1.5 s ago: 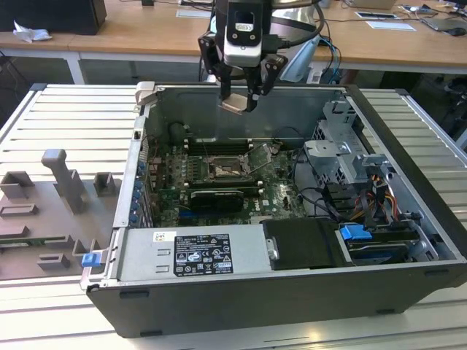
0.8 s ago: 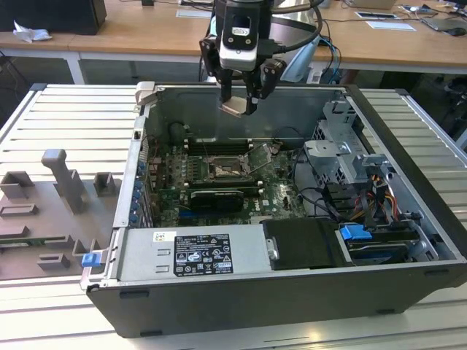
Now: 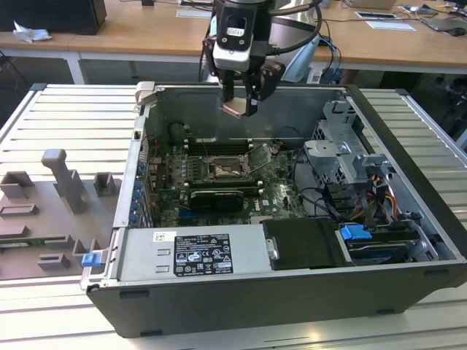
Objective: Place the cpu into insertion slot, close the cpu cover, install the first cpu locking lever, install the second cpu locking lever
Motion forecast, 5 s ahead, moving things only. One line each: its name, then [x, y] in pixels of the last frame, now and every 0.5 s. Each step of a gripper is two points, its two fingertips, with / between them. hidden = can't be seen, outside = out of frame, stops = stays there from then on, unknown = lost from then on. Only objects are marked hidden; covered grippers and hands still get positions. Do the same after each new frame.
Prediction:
silver cpu chip: [237, 107] [238, 108] [238, 109] [238, 109] [238, 109] [239, 110] [239, 112] [239, 114] [240, 116] stops
gripper: [249, 116]/[230, 105] [249, 117]/[231, 105] [249, 118]/[232, 106] [249, 119]/[232, 106] [248, 120]/[233, 106] [248, 120]/[234, 107] [247, 123]/[235, 108] [247, 125]/[237, 110] [246, 127]/[238, 111] stops

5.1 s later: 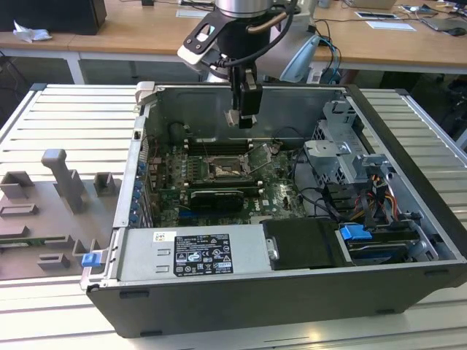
silver cpu chip: [240, 118] [240, 120] [240, 123] [240, 125] [239, 127] [239, 131] [238, 135] stops
gripper: [245, 130]/[239, 114] [244, 130]/[239, 114] [244, 130]/[240, 115] [243, 133]/[241, 117] [241, 138]/[239, 122] [240, 144]/[238, 128] [240, 146]/[237, 130] stops

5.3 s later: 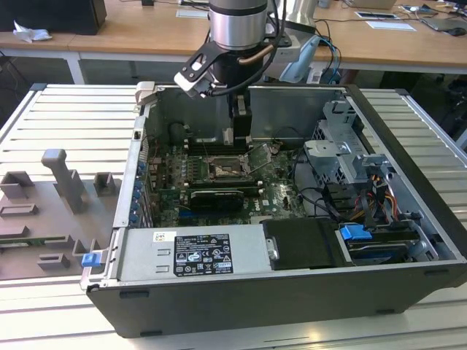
silver cpu chip: [237, 138] [237, 139] [237, 139] [237, 140] [236, 141] [236, 141] [236, 141] [236, 141] [235, 145] [235, 147] [234, 149]
gripper: [240, 148]/[237, 132] [239, 149]/[237, 134] [239, 150]/[237, 135] [239, 151]/[236, 135] [239, 152]/[236, 136] [239, 152]/[236, 136] [239, 152]/[236, 136] [238, 153]/[236, 137] [237, 156]/[235, 140] stops

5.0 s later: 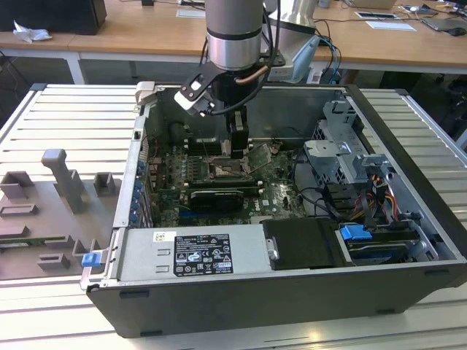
silver cpu chip: [234, 149] [234, 149] [234, 150] [234, 150] [233, 151] [232, 155] [231, 159] [230, 161] [229, 163] stops
gripper: [237, 160]/[234, 144] [237, 160]/[234, 144] [237, 160]/[234, 145] [237, 161]/[234, 145] [235, 162]/[233, 146] [234, 165]/[231, 150] [232, 170]/[230, 154] [231, 172]/[228, 156] [230, 173]/[227, 158] stops

